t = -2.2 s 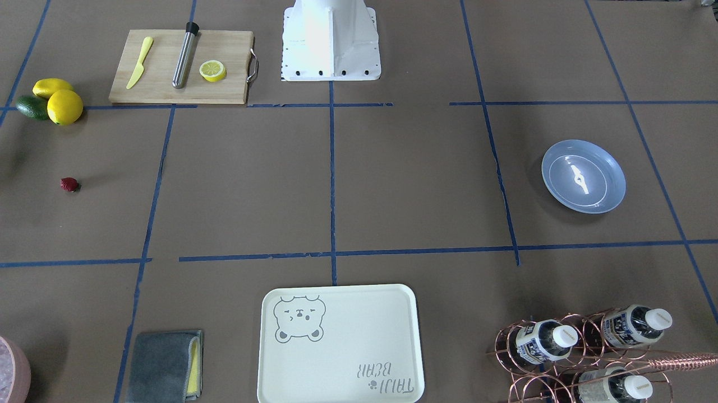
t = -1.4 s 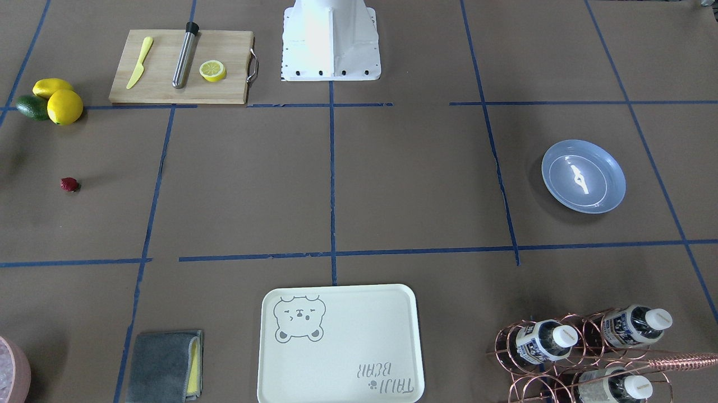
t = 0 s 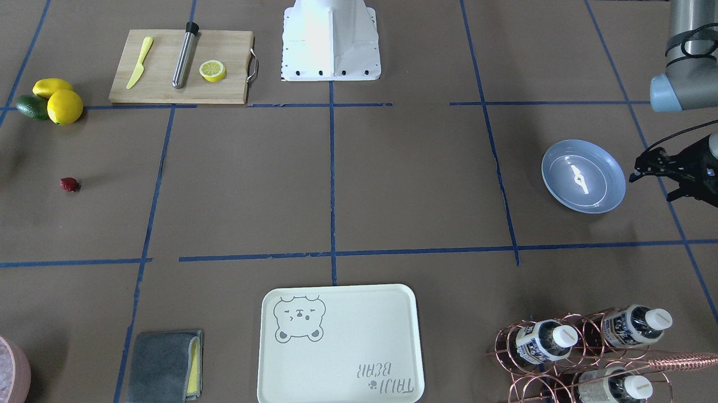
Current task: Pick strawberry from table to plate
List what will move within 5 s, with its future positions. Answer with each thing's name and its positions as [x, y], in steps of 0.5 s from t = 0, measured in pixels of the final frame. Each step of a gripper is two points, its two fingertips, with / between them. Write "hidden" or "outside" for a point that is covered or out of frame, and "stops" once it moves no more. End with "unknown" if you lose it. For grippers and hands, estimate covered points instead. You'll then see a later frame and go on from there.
blue plate: [583, 176] [583, 176] [583, 176] [583, 176] [583, 176] [540, 173] [495, 170] [429, 168] [340, 169] [333, 172] [332, 174]
robot's left gripper: [666, 198]/[631, 180] [650, 197]/[616, 182] [636, 195]/[603, 180] [630, 194]/[601, 180] [626, 193]/[601, 182] [608, 188]/[605, 186] [569, 177]/[567, 176] [459, 169]/[458, 168] [378, 167]/[377, 167] [370, 172]/[368, 172] [371, 173]/[366, 172]

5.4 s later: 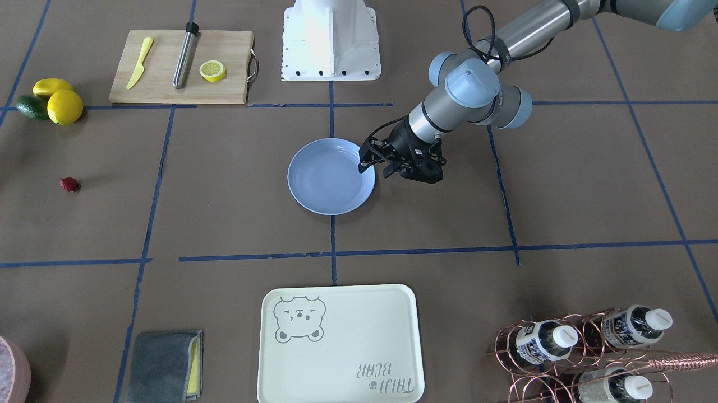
red strawberry: [70, 185] [70, 185] [70, 185] [70, 185] [70, 185] [70, 185] [81, 184] [137, 179] [193, 173] [241, 171] [285, 171]
robot's left gripper: [381, 175]/[360, 170] [384, 173]/[360, 167] [385, 173]/[360, 167] [387, 173]/[362, 168] [388, 173]/[363, 167] [388, 172]/[363, 167] [388, 172]/[363, 167] [388, 171]/[362, 165] [407, 171]/[382, 164] [483, 183]/[457, 173] [565, 185]/[536, 173]
robot's right gripper: outside [24, 153]/outside [75, 170]/[38, 170] [89, 173]/[53, 172] [92, 181]/[59, 179] [89, 188]/[60, 186] [81, 189]/[67, 188] [94, 184]/[81, 184] [182, 183]/[170, 182] [281, 169]/[269, 166] [329, 178]/[317, 175]

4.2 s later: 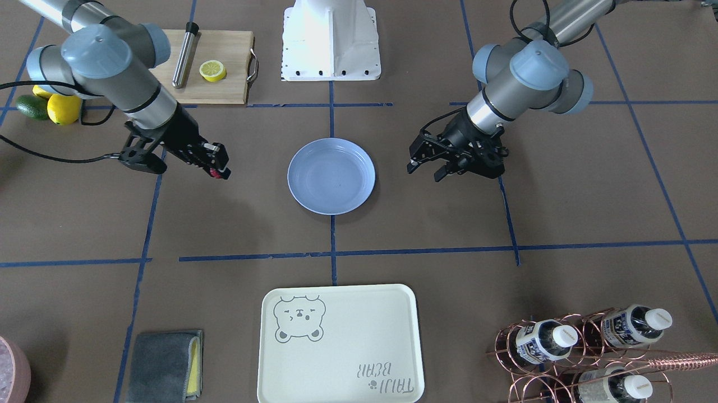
red strawberry: [215, 171] [259, 171] [303, 171] [330, 172] stops
robot's left gripper: [432, 178]/[407, 170] [521, 184]/[494, 173] [575, 185]/[546, 172] [578, 184]/[549, 171] [579, 184]/[549, 171] [579, 184]/[549, 171] [579, 184]/[549, 171] [602, 185]/[571, 172] [710, 190]/[671, 178] outside outside
robot's right gripper: [225, 177]/[214, 175] [305, 170]/[294, 167] [336, 178]/[324, 174] [339, 178]/[327, 174] [339, 181]/[327, 178] [338, 183]/[326, 179] [346, 183]/[317, 174] [324, 172]/[289, 162] [198, 155]/[155, 151] [28, 148]/outside outside

